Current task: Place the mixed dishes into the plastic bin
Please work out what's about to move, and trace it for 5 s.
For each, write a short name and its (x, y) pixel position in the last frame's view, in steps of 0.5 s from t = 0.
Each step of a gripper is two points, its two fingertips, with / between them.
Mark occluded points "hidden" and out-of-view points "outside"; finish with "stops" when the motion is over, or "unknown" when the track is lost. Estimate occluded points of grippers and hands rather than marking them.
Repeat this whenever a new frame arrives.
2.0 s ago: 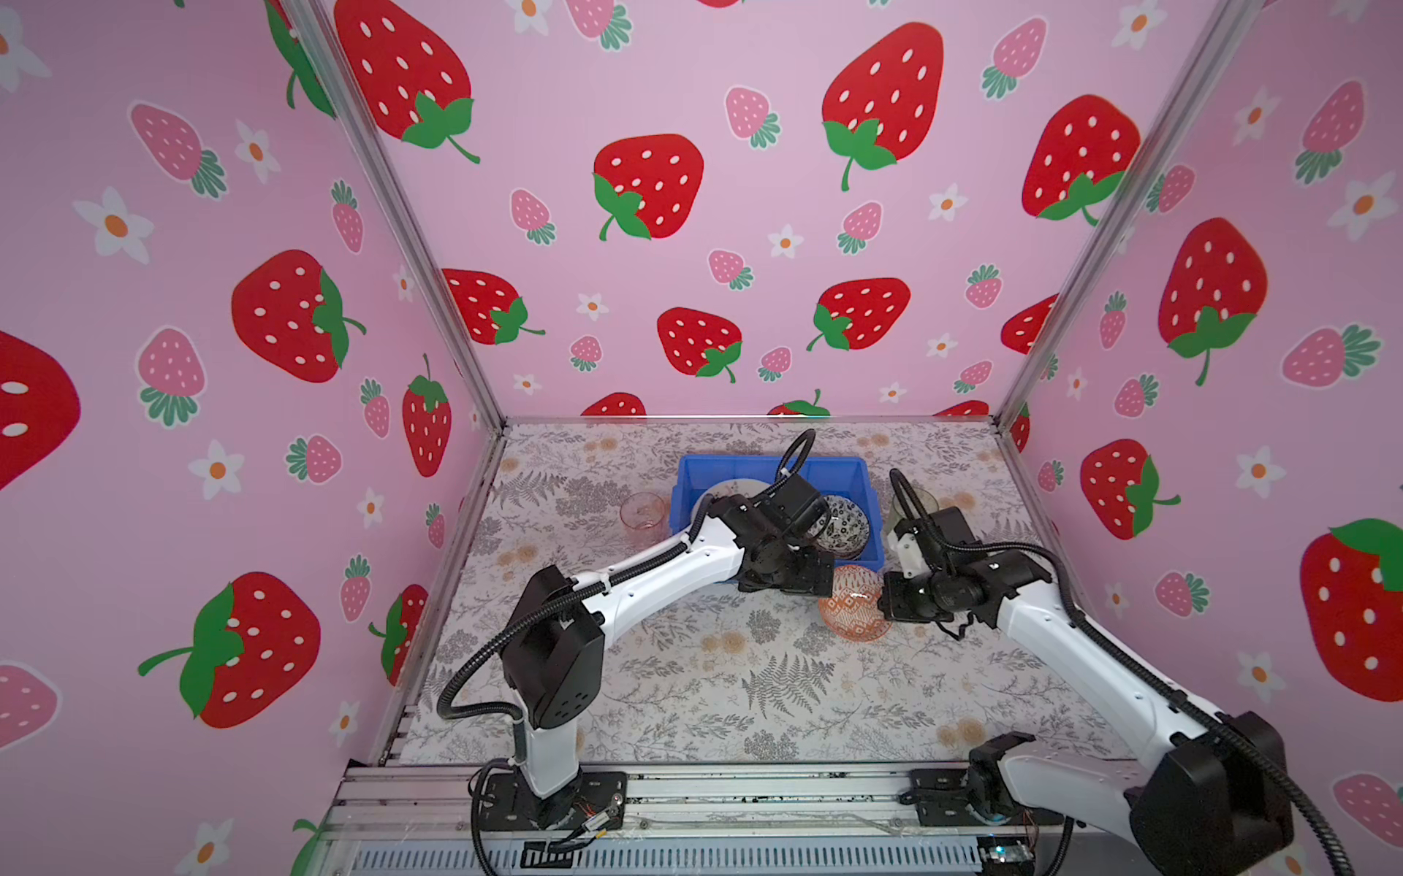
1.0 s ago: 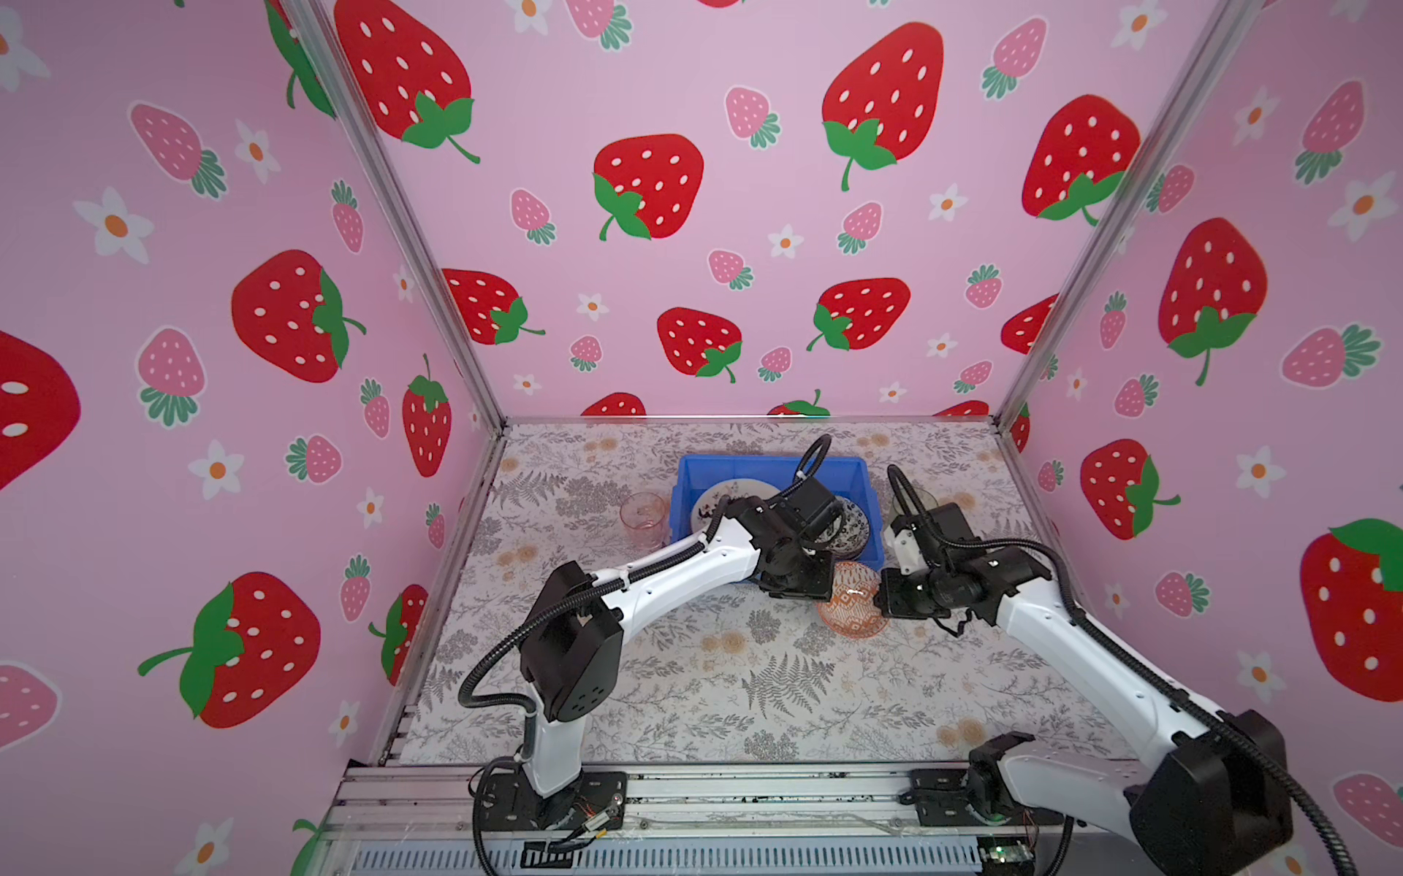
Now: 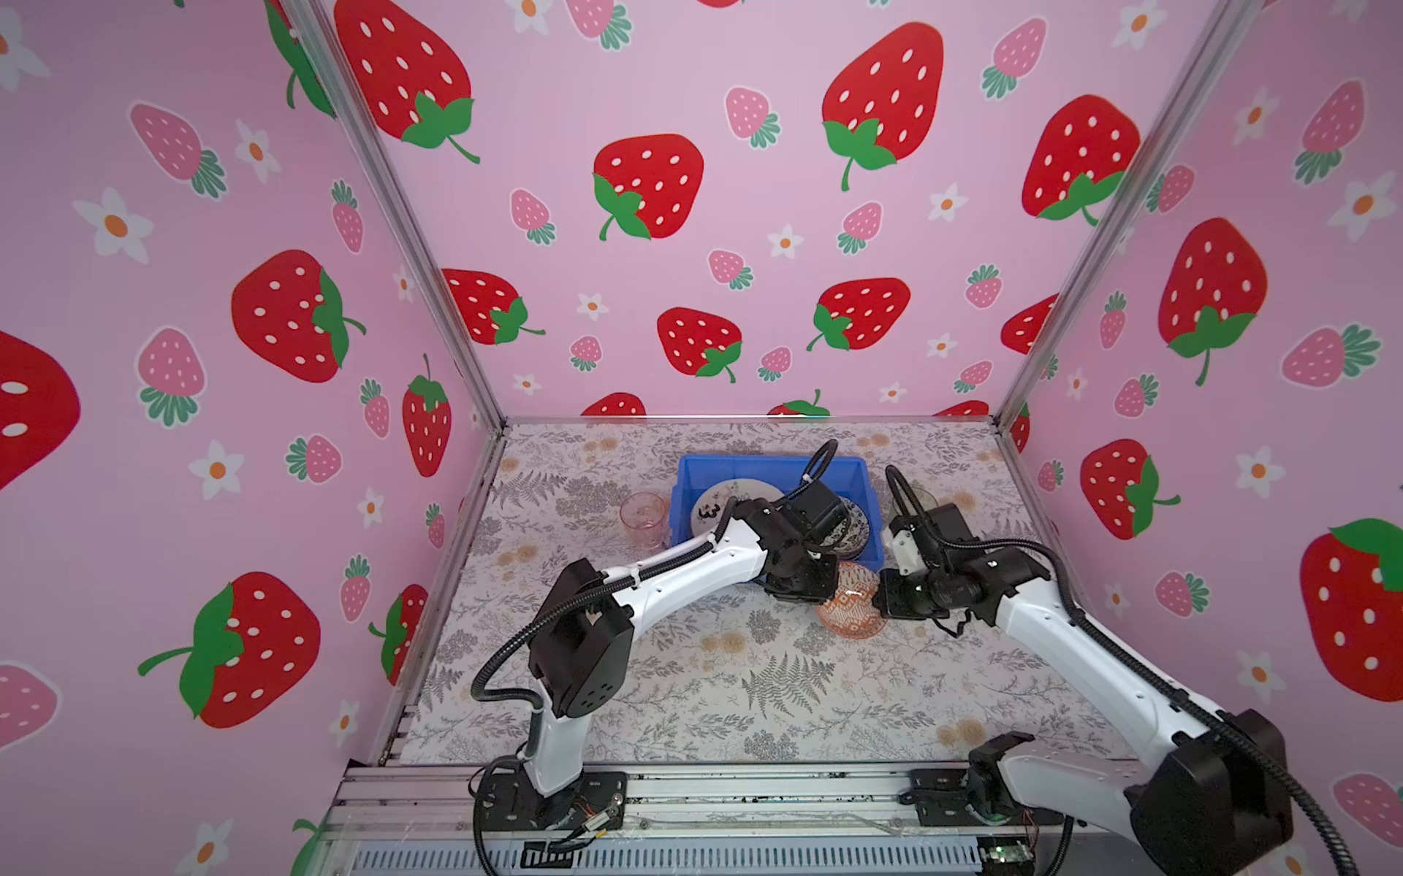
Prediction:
orange patterned bowl: (850, 600) (845, 597) (840, 576) (837, 556) (837, 538) (837, 520) stops
left gripper: (837, 578)/(831, 598) (834, 579)/(827, 594) (829, 560)/(822, 573) (827, 541)/(820, 554) (828, 523)/(821, 536) (828, 505)/(822, 518) (833, 495)/(827, 514) (839, 488)/(833, 513) (844, 475)/(837, 508) (791, 455)/(785, 495) (688, 451)/(690, 491)
right gripper: (881, 583)/(875, 607) (880, 574)/(872, 602) (882, 560)/(877, 591) (885, 555)/(882, 589) (887, 557)/(888, 592) (890, 558)/(893, 595) (890, 558)/(894, 596) (890, 558)/(893, 596) (890, 556)/(892, 594) (883, 520)/(884, 559) (897, 469)/(890, 507)

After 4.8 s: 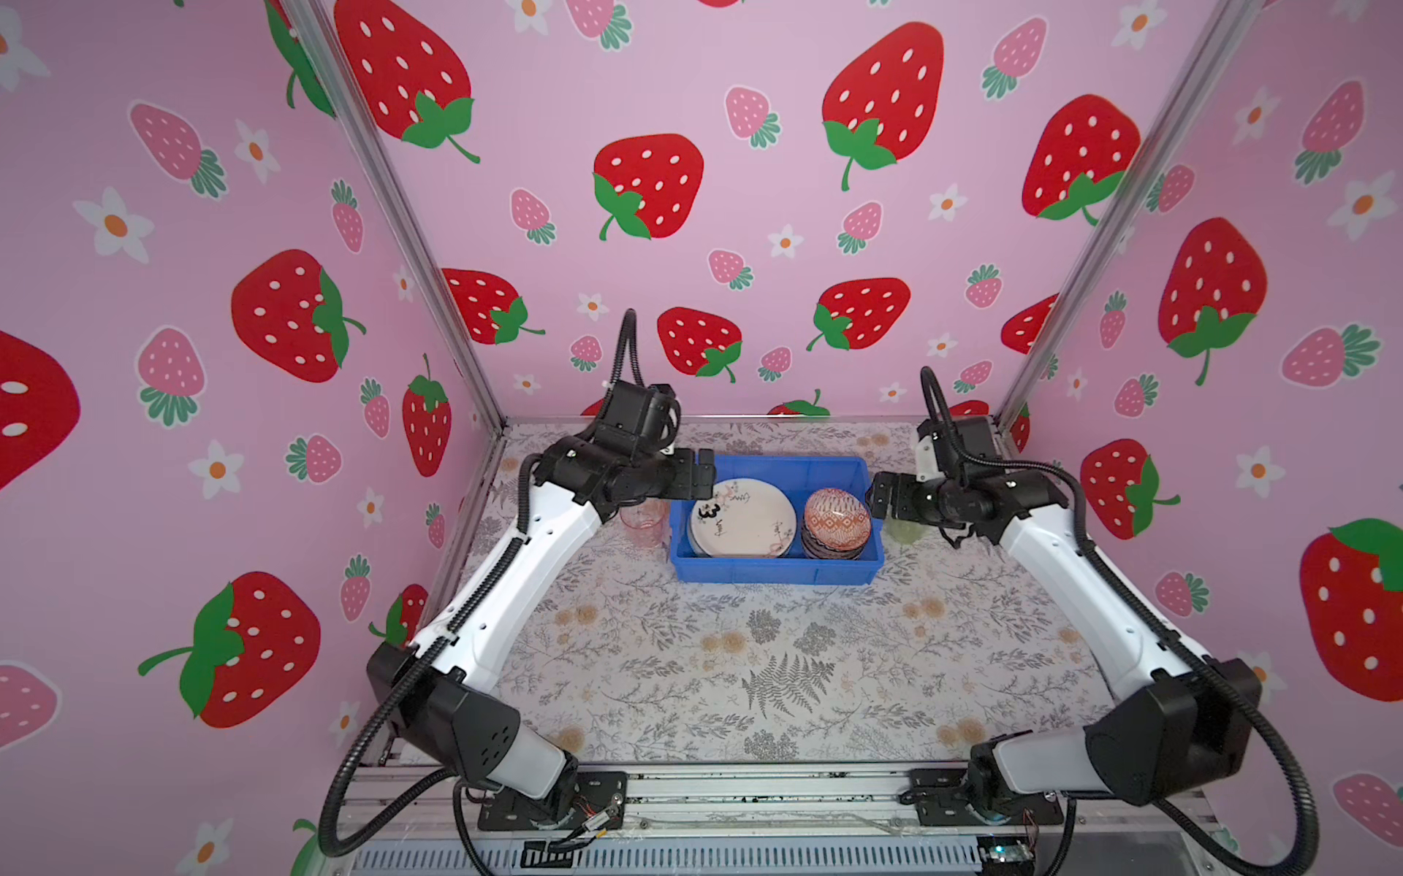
green translucent cup: (910, 515) (910, 515) (910, 515) (910, 515) (910, 515) (910, 515) (912, 511) (919, 472) (884, 428) (859, 441) (843, 460)
left gripper: (712, 453)/(710, 495) (650, 448)/(659, 484) (636, 449)/(647, 484) stops
right gripper: (877, 475)/(873, 515) (926, 461)/(916, 495) (927, 466)/(918, 499) (927, 477)/(918, 509) (927, 485)/(920, 512) (926, 490)/(921, 512) (927, 491)/(924, 511) (939, 457)/(937, 477) (905, 417)/(903, 436) (878, 426)/(877, 446) (859, 442)/(859, 461)

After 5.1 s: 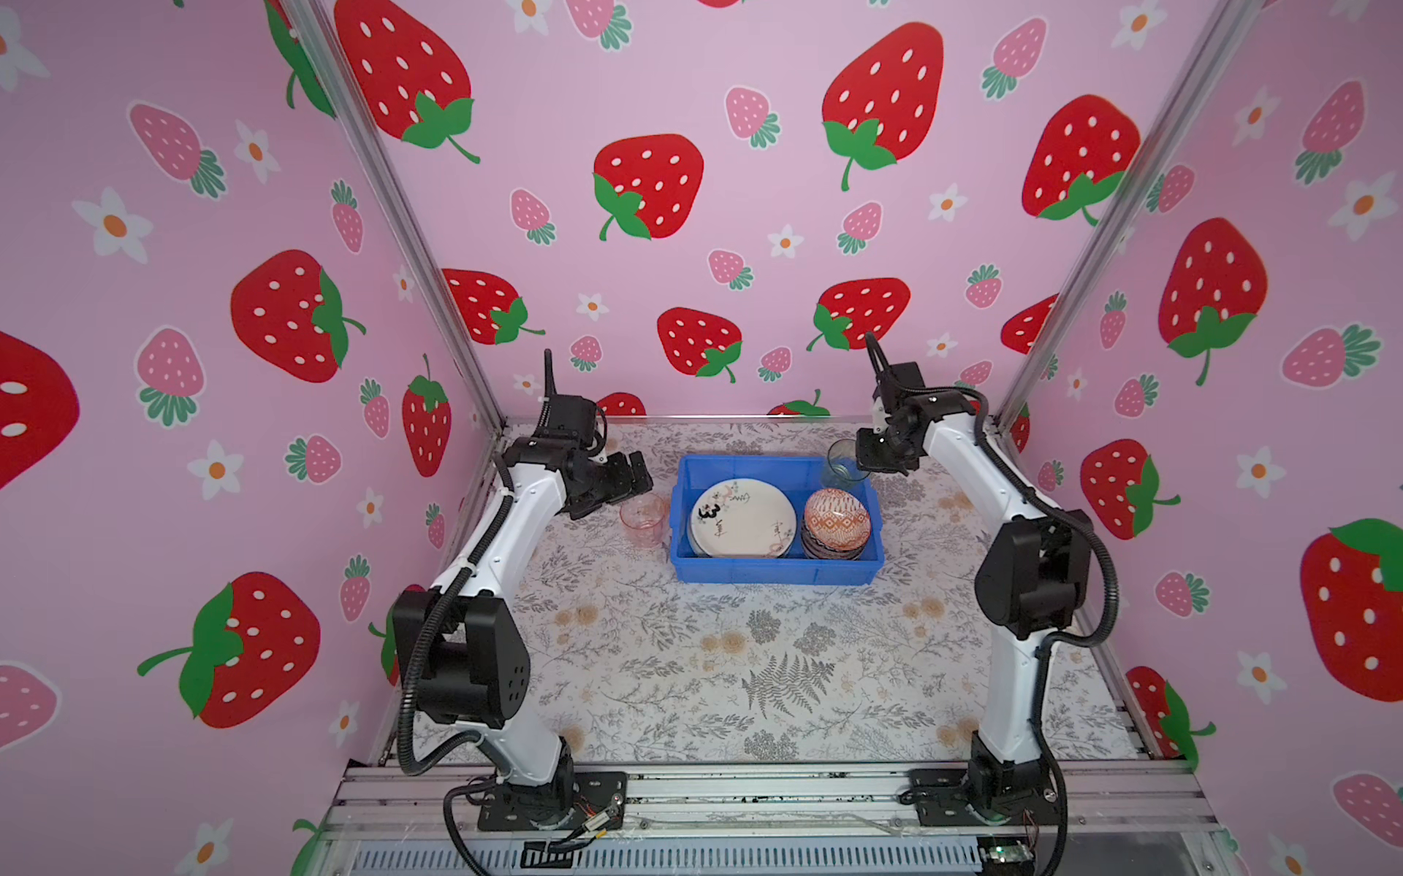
left gripper: (640, 453)/(651, 488) (640, 453)/(653, 488) (640, 453)/(653, 488) (640, 453)/(652, 488) (638, 457)/(651, 492) (635, 480)/(646, 511) (629, 475)/(641, 507) (633, 474)/(643, 505) stops
right gripper: (857, 447)/(857, 464) (848, 458)/(848, 475) (841, 459)/(841, 481) (850, 432)/(850, 464) (879, 432)/(879, 470) (910, 486)/(907, 527) (928, 514)/(924, 556) (928, 525)/(924, 569) (925, 527)/(921, 571) (913, 524)/(910, 565) (910, 521)/(908, 565)

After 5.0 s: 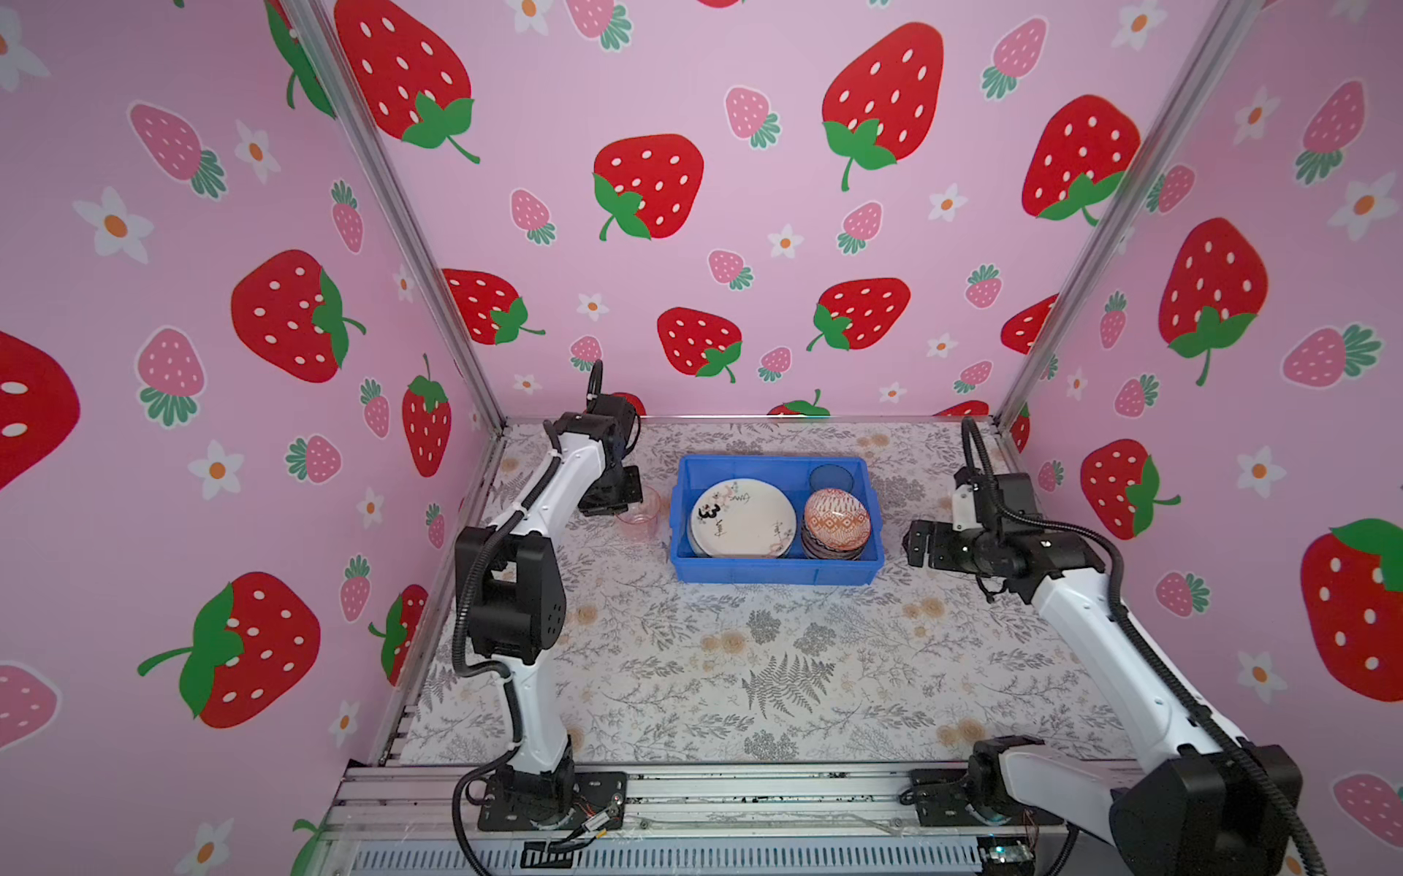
pink translucent cup: (640, 512) (688, 442) (772, 441) (805, 456) (813, 462) (816, 466) (817, 468) stops
left gripper: (638, 482)/(638, 504) (671, 423)/(671, 442) (750, 428)/(750, 444) (783, 443)/(783, 458) (791, 447)/(791, 463) (795, 450)/(794, 465) (796, 451)/(795, 467) (797, 453)/(796, 468) (799, 453)/(797, 469) stops

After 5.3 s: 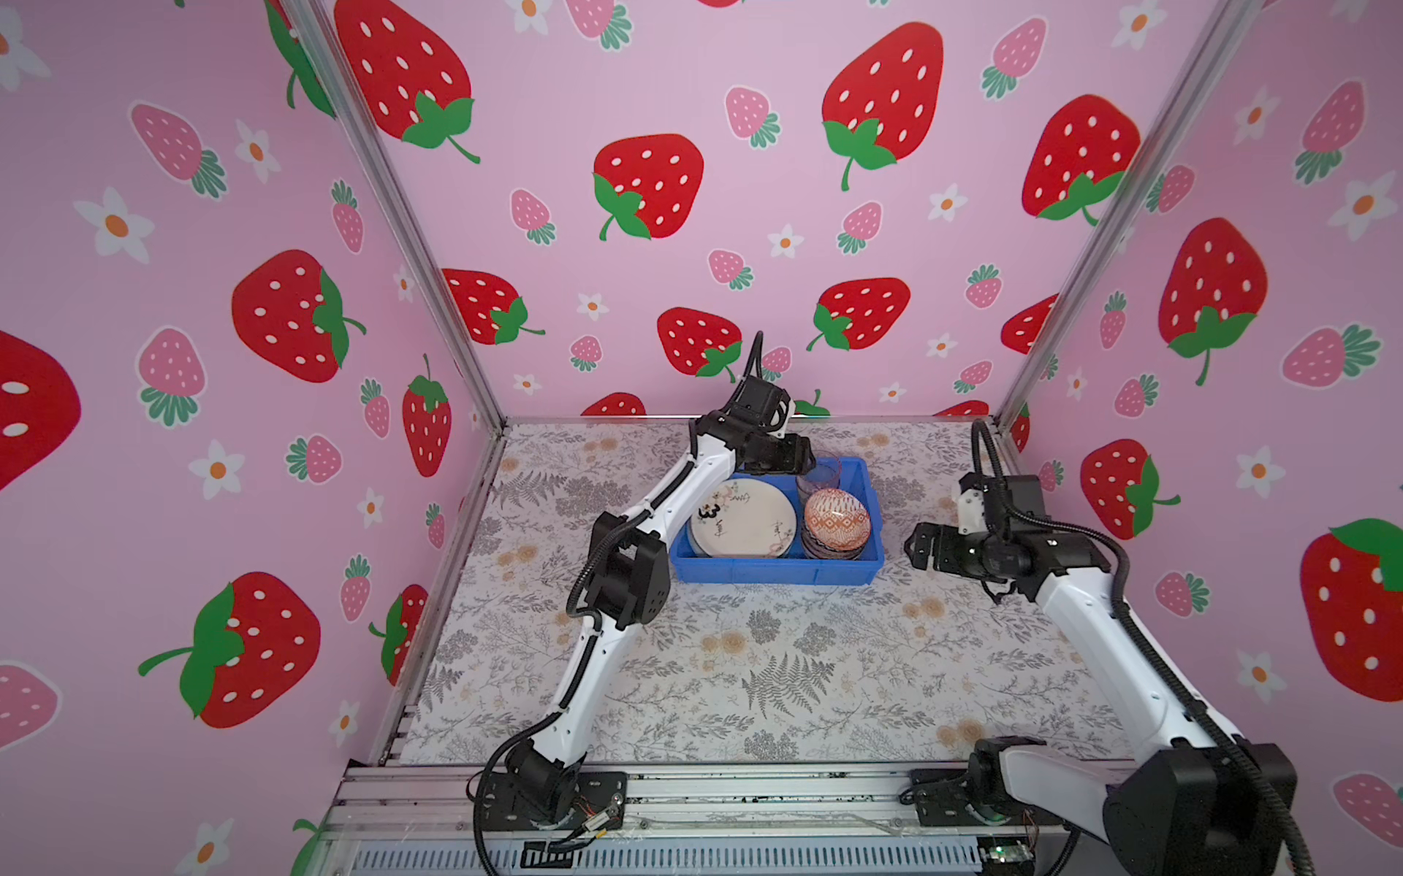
left gripper: (811, 447)/(811, 469) (816, 439)/(822, 462) (823, 436)/(832, 460) (824, 437)/(833, 461) (814, 446)/(823, 470) (807, 456)/(818, 480) (820, 447)/(831, 469) (827, 442)/(837, 466) (773, 430)/(777, 465) (680, 445)/(680, 488) (658, 487)/(658, 528)
right gripper: (914, 523)/(912, 567) (919, 525)/(917, 569) (921, 527)/(917, 569) (921, 528)/(916, 569) (921, 528)/(916, 569) (921, 528)/(916, 569) (919, 528)/(916, 569) (919, 530)/(916, 572) (917, 514)/(915, 554) (921, 488)/(919, 528) (932, 509)/(927, 550)

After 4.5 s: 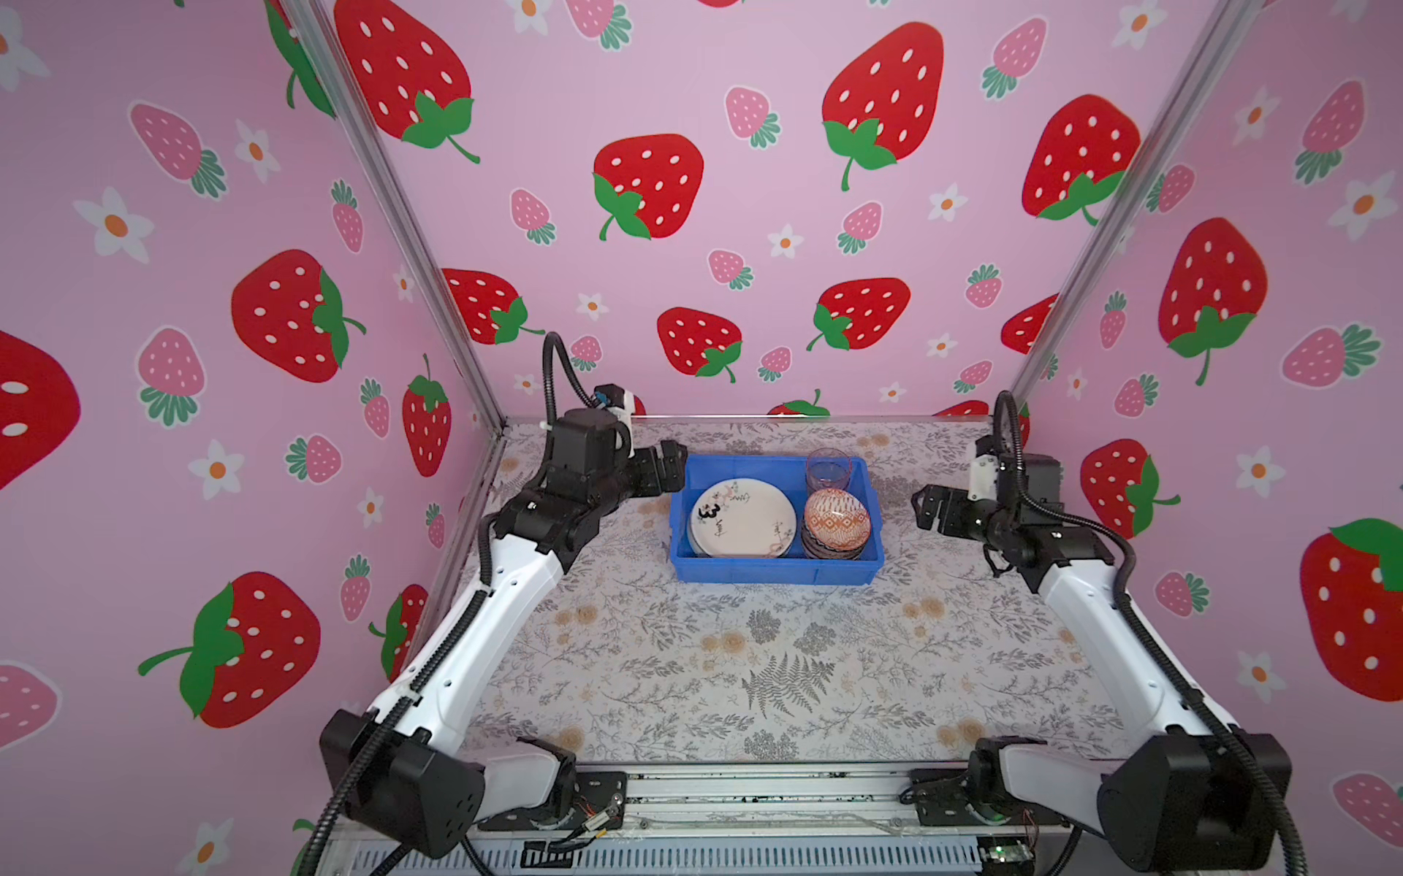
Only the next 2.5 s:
left gripper: (680, 445)/(680, 488) (658, 487)/(658, 528) (624, 518)/(626, 556) (608, 531)/(615, 567) stops
right gripper: (921, 488)/(919, 528) (932, 509)/(927, 550) (945, 523)/(933, 564) (941, 532)/(928, 573) (928, 534)/(919, 576) (919, 528)/(912, 569)

